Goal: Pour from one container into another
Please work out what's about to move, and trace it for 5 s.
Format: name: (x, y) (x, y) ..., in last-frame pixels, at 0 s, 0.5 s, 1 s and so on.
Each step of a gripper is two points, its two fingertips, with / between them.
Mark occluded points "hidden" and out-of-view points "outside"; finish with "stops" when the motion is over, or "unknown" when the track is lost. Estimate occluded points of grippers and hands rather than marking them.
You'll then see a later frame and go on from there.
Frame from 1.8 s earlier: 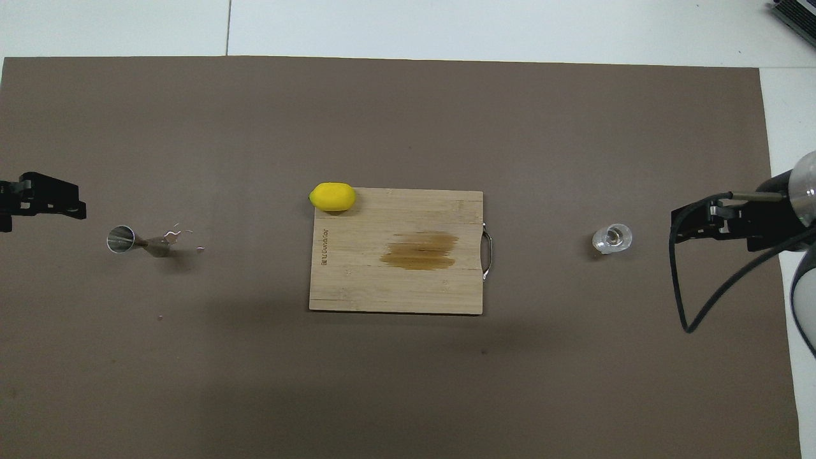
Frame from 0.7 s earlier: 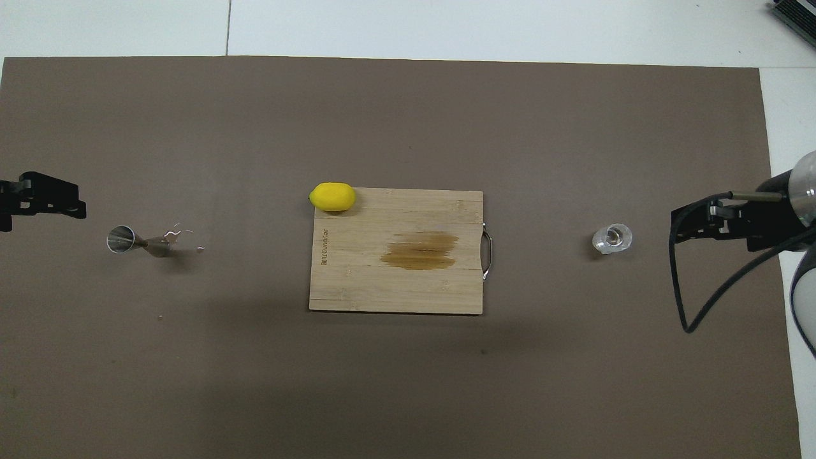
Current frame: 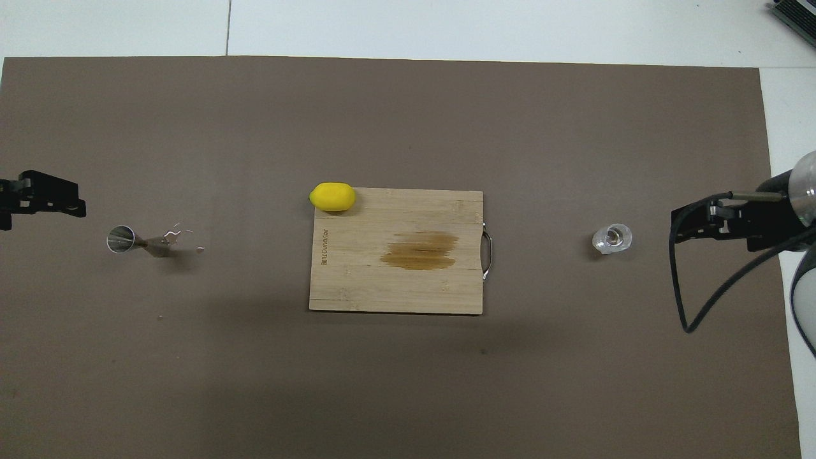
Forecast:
robot's left gripper: (76, 208)/(7, 221) (78, 198)/(9, 210) (94, 192)/(29, 204) (111, 205)/(51, 213) (108, 205)/(48, 214) (115, 219)/(55, 227) (127, 224)/(68, 229) (126, 227)/(69, 222) (94, 240)/(51, 213) (77, 247)/(50, 201) (67, 239)/(45, 190)

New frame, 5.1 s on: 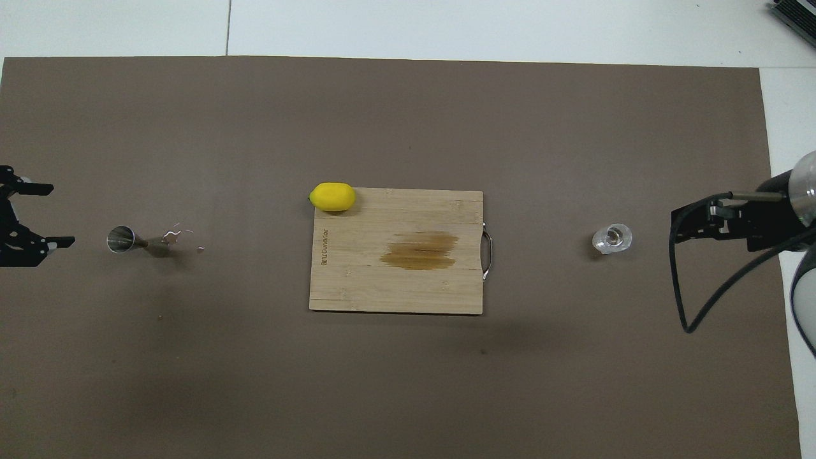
robot's left gripper: (67, 238)/(46, 190) (87, 242)/(73, 198) (125, 247)/(120, 207) (133, 257)/(132, 216) (138, 270)/(141, 226) (131, 256)/(130, 211) (119, 266)/(114, 219) (124, 268)/(119, 221) (125, 267)/(119, 221) (129, 258)/(125, 227) (128, 255)/(125, 229)

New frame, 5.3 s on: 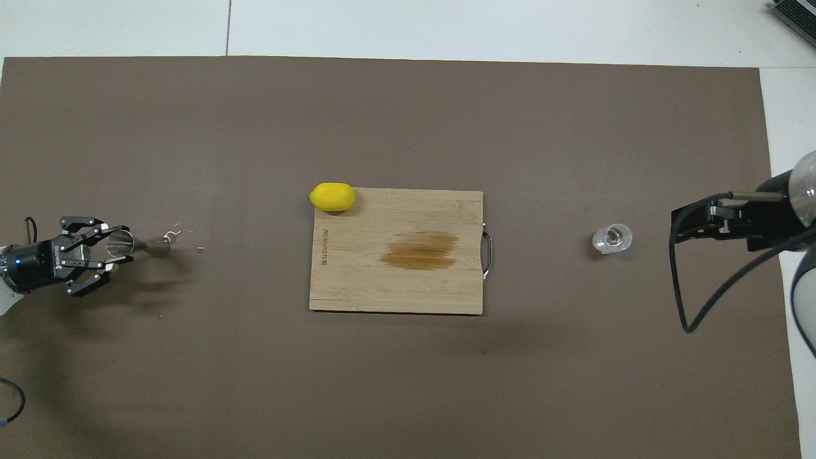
metal jigger: (136, 245) (141, 244) (162, 235) (183, 226) (251, 228) (291, 234) (351, 234) (402, 239) (427, 244) stops
robot's left gripper: (128, 255)/(125, 230) (132, 253)/(130, 228) (142, 247)/(141, 221) (177, 233)/(178, 207) (250, 236)/(252, 210) (288, 242)/(288, 215) (356, 239)/(353, 212) (413, 244)/(406, 218) (437, 251)/(428, 225) (441, 254)/(432, 228) (439, 259)/(426, 223)

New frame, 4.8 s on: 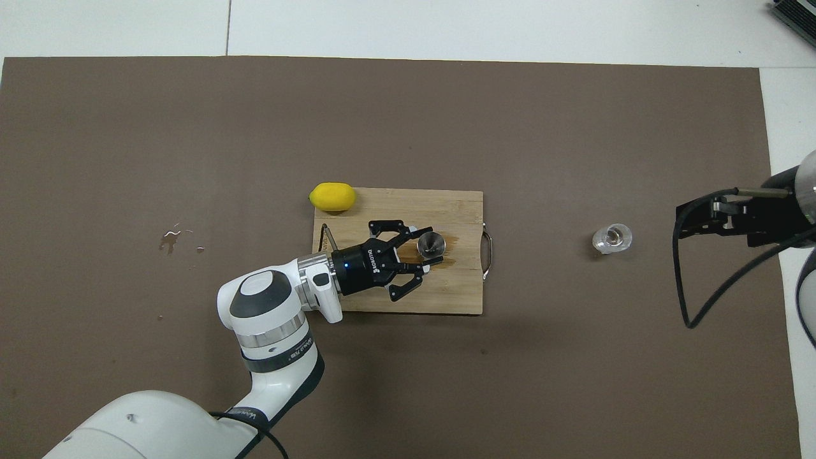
robot's left gripper: (441, 254)/(432, 228) (432, 265)/(415, 220) (394, 262)/(380, 217) (357, 271)/(346, 224) (295, 282)/(290, 233) (217, 304)/(221, 252) (143, 303)/(156, 249) (73, 289)/(88, 230) (42, 276)/(52, 215) (58, 255)/(56, 195) (71, 248)/(45, 196)
robot's right gripper: (748, 238)/(680, 230) (751, 238)/(683, 230) (749, 242)/(681, 227) (751, 246)/(684, 226) (757, 246)/(691, 225) (760, 246)/(694, 224) (768, 241)/(716, 204) (738, 240)/(701, 201) (696, 238)/(666, 201) (652, 245)/(628, 207) (632, 252)/(614, 213)

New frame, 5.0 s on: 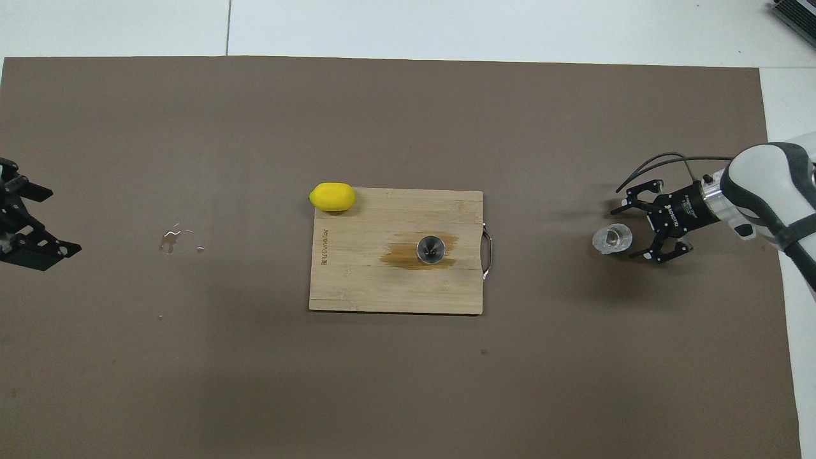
small clear glass: (612, 238) (612, 238) (610, 235) (602, 217) (544, 212) (495, 221) (469, 224) (459, 227) (454, 229) (447, 233) (446, 236)
robot's left gripper: (70, 248)/(43, 197) (55, 237)/(3, 203) (54, 227)/outside (50, 224)/outside (41, 232)/outside (30, 233)/outside (45, 222)/outside (56, 214)/outside (57, 217)/outside stops
robot's right gripper: (631, 253)/(614, 213) (622, 257)/(607, 219) (611, 246)/(603, 224) (607, 228)/(600, 203) (545, 226)/(539, 201) (501, 235)/(494, 209) (483, 237)/(476, 210) (477, 232)/(470, 206) (471, 235)/(463, 208) (468, 237)/(459, 211) (469, 240)/(459, 214)

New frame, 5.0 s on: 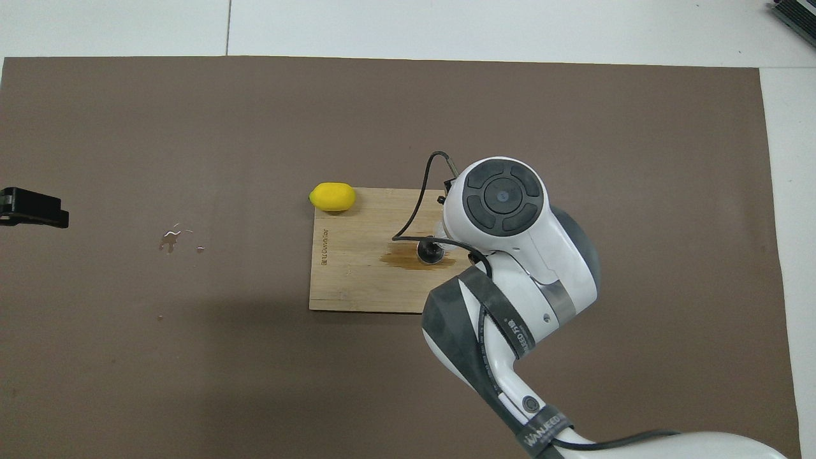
small clear glass: (446, 236) (446, 236) (451, 235) (462, 233) (494, 227) (557, 227) (593, 231) (604, 234) stops
robot's right gripper: (469, 240)/(459, 214) (470, 240)/(461, 214) (473, 243)/(464, 218) (473, 244)/(465, 218) (500, 239)/(493, 213) (560, 241)/(555, 216) (592, 243)/(588, 219) (603, 247)/(600, 224) (620, 254)/(615, 215) (649, 252)/(642, 207) (668, 266)/(641, 227)

